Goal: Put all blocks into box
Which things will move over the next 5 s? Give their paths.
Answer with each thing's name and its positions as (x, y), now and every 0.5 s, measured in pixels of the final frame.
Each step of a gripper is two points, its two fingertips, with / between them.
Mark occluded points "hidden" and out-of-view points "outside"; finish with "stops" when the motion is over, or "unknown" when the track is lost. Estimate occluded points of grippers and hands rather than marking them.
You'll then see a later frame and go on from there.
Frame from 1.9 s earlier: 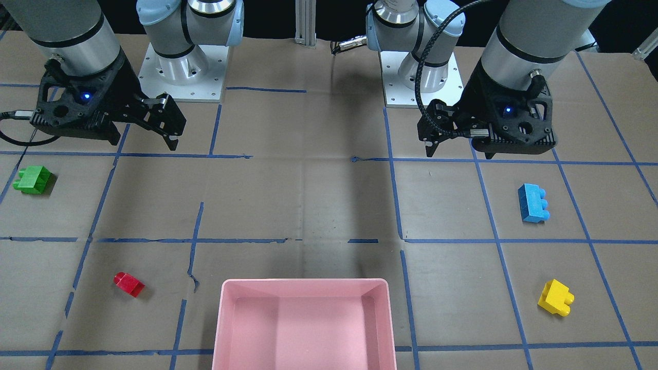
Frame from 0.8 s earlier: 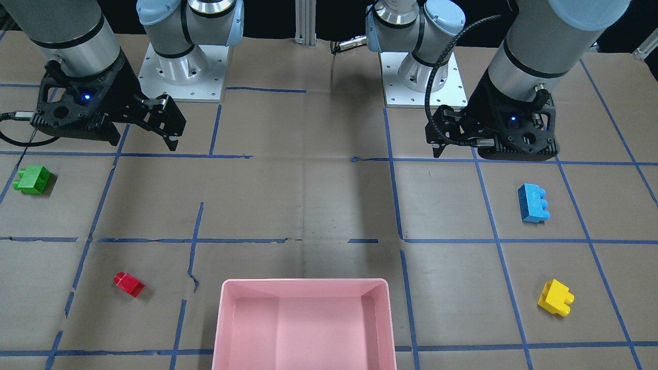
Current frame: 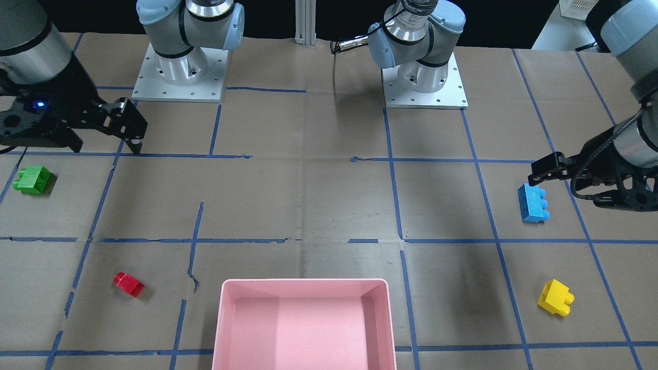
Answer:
blue block: (534, 202) (534, 202) (534, 202) (534, 202) (534, 202) (544, 204) (505, 230) (436, 271) (366, 312) (335, 333) (333, 338)
robot's left gripper: (569, 186)/(528, 182) (577, 207)/(541, 199) (556, 219)/(523, 208) (550, 215)/(519, 206) (545, 211)/(520, 203) (552, 211)/(530, 206) (555, 225)/(529, 217) (496, 266)/(465, 257) (391, 310)/(358, 305) (350, 333)/(314, 328) (427, 311)/(377, 307)
robot's right gripper: (135, 151)/(81, 149) (22, 145)/outside outside outside outside (18, 159)/outside (29, 179)/outside (45, 185)/(10, 184) (46, 182)/(11, 182) (46, 180)/(12, 180) (41, 177)/(18, 176)

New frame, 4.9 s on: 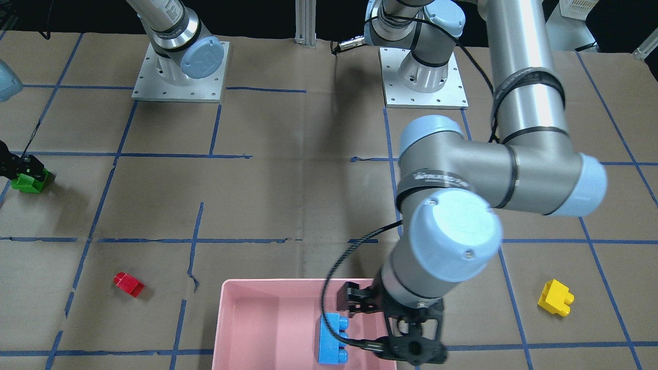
green block: (33, 180) (13, 180) (22, 205) (45, 244) (135, 290) (231, 326) (242, 328) (254, 330) (262, 331) stops
yellow block: (556, 298) (556, 298) (556, 298) (556, 298) (556, 298) (550, 298) (528, 299) (507, 300) (477, 304) (425, 317) (372, 330)
robot's left gripper: (400, 317)/(350, 312) (511, 287)/(464, 275) (575, 291)/(533, 270) (585, 303)/(546, 282) (578, 314)/(541, 292) (563, 309)/(534, 291) (567, 306)/(543, 292) (558, 301)/(530, 289) (470, 313)/(438, 307) (358, 340)/(327, 336) (353, 328)/(305, 322)
robot's right gripper: (43, 178)/(16, 177) (31, 177)/(6, 176) outside (33, 226)/outside (163, 293)/(128, 288) (255, 319)/(224, 315) (274, 320)/(228, 314) (232, 309)/(181, 303) (147, 290)/(96, 288) (125, 271)/(78, 281) (134, 266)/(92, 290)

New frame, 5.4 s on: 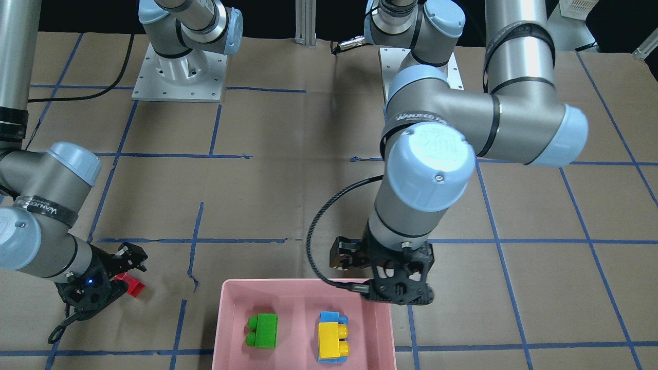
small red block: (129, 284) (119, 290) (109, 297) (163, 317) (219, 338) (264, 353) (286, 355) stops
robot's left gripper: (396, 277)/(346, 273) (452, 206)/(403, 205) (463, 166)/(413, 165) (467, 152)/(417, 151) stops
robot's right gripper: (143, 268)/(106, 294) (138, 275)/(112, 292) (117, 285)/(101, 294) (113, 293)/(93, 299) (209, 314)/(189, 315) (280, 345)/(262, 345) (301, 348)/(272, 346) (271, 323)/(220, 320) (166, 269)/(111, 270) (157, 182)/(102, 180) (169, 144)/(113, 140)

